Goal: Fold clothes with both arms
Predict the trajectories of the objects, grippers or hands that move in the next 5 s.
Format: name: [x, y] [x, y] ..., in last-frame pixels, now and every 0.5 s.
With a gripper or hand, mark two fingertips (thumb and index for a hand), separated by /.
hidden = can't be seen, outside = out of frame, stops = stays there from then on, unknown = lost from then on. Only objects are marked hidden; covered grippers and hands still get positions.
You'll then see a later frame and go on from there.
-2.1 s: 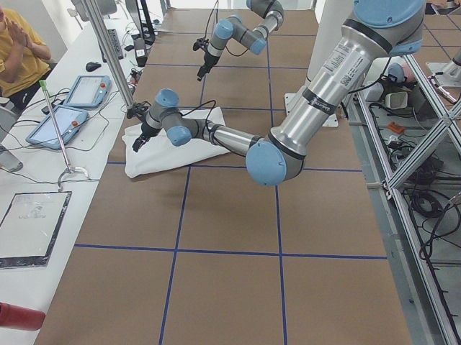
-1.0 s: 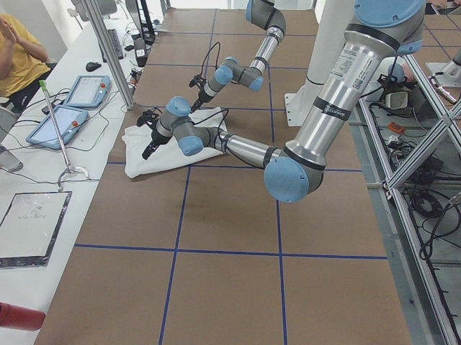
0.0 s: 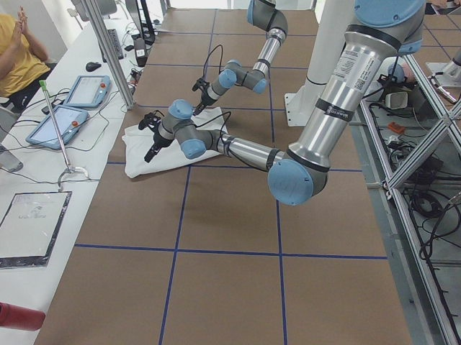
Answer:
white cloth garment: [174, 143] [174, 143] [182, 135] [191, 125] [200, 116] [207, 112] stops
human hand on the left: [17, 23]/[20, 16] [8, 29]/[13, 24] [8, 27]/[12, 22] [9, 24]/[13, 19] [10, 21]/[14, 15] [13, 22]/[17, 16] [12, 24]/[16, 18] [10, 24]/[13, 18] [5, 26]/[7, 20] [1, 27]/[0, 21] [1, 22]/[1, 16]
human hand on the right: [19, 16]/[22, 7] [19, 18]/[24, 8] [18, 18]/[21, 9] [17, 18]/[18, 9] [15, 18]/[15, 9] [17, 17]/[17, 7] [18, 16]/[18, 6] [17, 15]/[17, 6] [12, 22]/[10, 14] [6, 29]/[1, 23] [8, 25]/[3, 16]
robot's right gripper: [194, 115]/[198, 109] [194, 114]/[197, 111] [195, 112]/[195, 112] [198, 104]/[198, 104] [220, 90]/[220, 90] [234, 86]/[234, 86] [227, 86]/[230, 80] [214, 99]/[217, 92] [213, 106]/[214, 101] [216, 104]/[216, 104] [220, 94]/[220, 94]

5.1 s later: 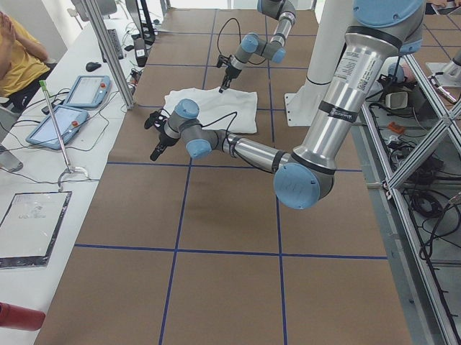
human hand on the left: [1, 22]/[1, 15] [3, 19]/[4, 13] [4, 19]/[4, 12] [4, 19]/[3, 12] [3, 22]/[2, 15] [2, 27]/[1, 20] [1, 32]/[0, 27] outside outside outside [1, 34]/[0, 29]
human hand on the right: [9, 24]/[4, 15] [9, 20]/[4, 10] [9, 19]/[4, 9] [9, 18]/[4, 8] [7, 21]/[2, 12] [6, 27]/[1, 18] [5, 32]/[1, 25] [4, 35]/[0, 29] stops
robot's left gripper: [153, 159]/[163, 146] [153, 158]/[164, 145] [164, 147]/[174, 134] [203, 133]/[208, 117] [229, 132]/[231, 117] [243, 129]/[244, 118] [246, 132]/[247, 121] [249, 134]/[250, 124] [252, 133]/[252, 125] [252, 126]/[252, 125] [252, 123]/[252, 122]
robot's right gripper: [220, 93]/[220, 92] [216, 90]/[216, 88] [216, 84]/[218, 76] [226, 73]/[227, 67] [229, 71]/[230, 66] [229, 71]/[230, 66] [229, 71]/[230, 66] [229, 72]/[230, 66] [229, 72]/[230, 67] [229, 72]/[231, 68] [233, 81]/[239, 76]

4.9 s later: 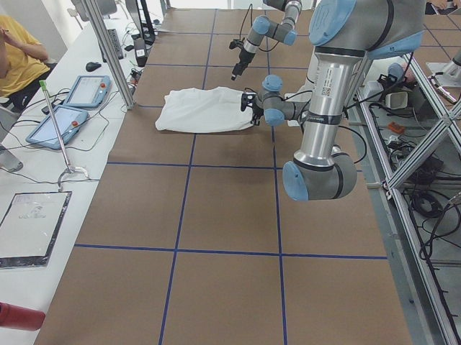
white cloth garment: [208, 111] [208, 111] [208, 111] [208, 111] [208, 111] [208, 111] [208, 111] [213, 110] [218, 109] stops
human hand on the left: [1, 34]/[0, 29] outside outside outside outside outside [2, 36]/[9, 34] stops
robot's left gripper: [252, 123]/[252, 123] [252, 122]/[252, 121] [252, 122]/[252, 121] [252, 122]/[252, 121] [252, 122]/[252, 121] [252, 122]/[252, 121] [252, 122]/[252, 121] [254, 116]/[254, 115] [265, 96]/[265, 95] [259, 93]/[259, 93] [225, 98]/[226, 97]
robot's right gripper: [232, 80]/[238, 75] [240, 91]/[247, 86] [244, 95]/[250, 89] [245, 96]/[252, 91] [246, 97]/[252, 92] [246, 98]/[251, 93] [247, 96]/[248, 95] [247, 90]/[247, 89] [258, 69]/[259, 68] [251, 64]/[252, 64] [229, 69]/[230, 69]

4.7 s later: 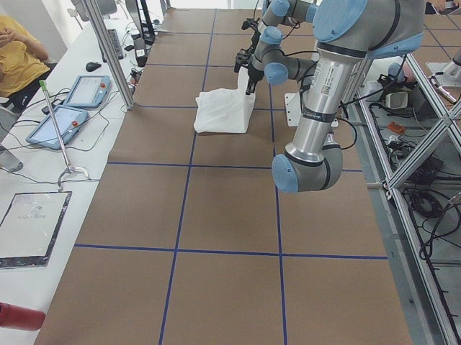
white cloth garment: [225, 108] [218, 110] [214, 111] [211, 112] stops
human hand on the right: [7, 31]/[1, 33] [8, 31]/[2, 33] [9, 29]/[5, 27] [9, 27]/[8, 20] [9, 26]/[9, 18] [9, 26]/[5, 24] [9, 27]/[3, 27] [8, 30]/[2, 30] [9, 31]/[3, 33] [10, 33]/[4, 35] [11, 34]/[6, 38]
robot's left gripper: [248, 94]/[249, 94] [216, 100]/[216, 100] [192, 113]/[192, 112] [188, 122]/[188, 121] [182, 124]/[186, 118] [176, 129]/[184, 118] [178, 130]/[186, 119] [182, 128]/[191, 116] [196, 133]/[208, 121] [196, 186]/[211, 169] [203, 244]/[214, 220]
robot's right gripper: [245, 64]/[245, 63] [222, 72]/[223, 72] [209, 84]/[210, 83] [204, 89]/[207, 87] [202, 91]/[210, 83] [206, 101]/[213, 92] [193, 95]/[200, 85] [183, 81]/[189, 71] [193, 47]/[195, 36] [211, 16]/[210, 7] [233, 6]/outside

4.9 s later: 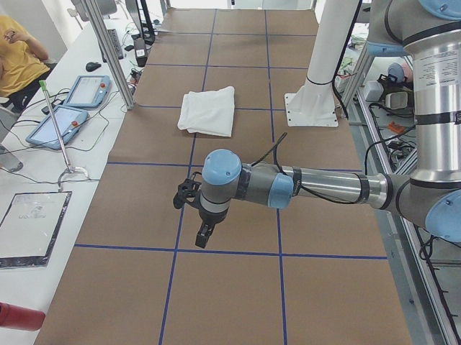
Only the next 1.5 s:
human hand on the right: [11, 34]/[5, 37] [16, 38]/[11, 41] [22, 42]/[17, 45] [26, 45]/[22, 48]
robot's left gripper: [201, 241]/[213, 217] [215, 253]/[223, 227] [219, 252]/[226, 226] [221, 255]/[228, 228]
robot's right gripper: [231, 6]/outside [242, 6]/outside stops

